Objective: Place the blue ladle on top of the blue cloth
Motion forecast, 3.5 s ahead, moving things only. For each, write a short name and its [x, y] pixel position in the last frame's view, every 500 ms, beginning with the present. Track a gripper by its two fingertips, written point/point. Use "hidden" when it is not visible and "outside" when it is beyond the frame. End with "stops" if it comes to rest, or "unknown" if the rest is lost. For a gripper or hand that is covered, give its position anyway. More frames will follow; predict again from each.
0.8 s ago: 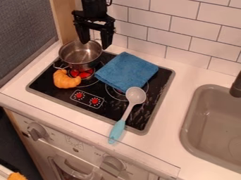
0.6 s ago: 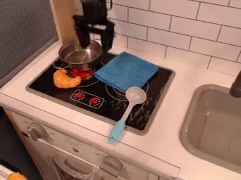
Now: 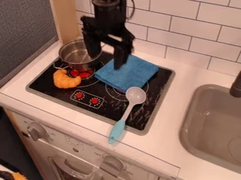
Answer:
ladle with blue handle: [127, 112] [127, 112] [128, 111] [133, 110] [142, 99] [140, 66] [128, 43] [126, 55]
black robot gripper: [94, 57]/[117, 69] [95, 117]/[122, 131] [102, 131]/[131, 141] [112, 134]/[137, 143] [121, 124]/[137, 130] [121, 87]/[135, 92] [111, 62]/[123, 65] [114, 63]/[130, 67]

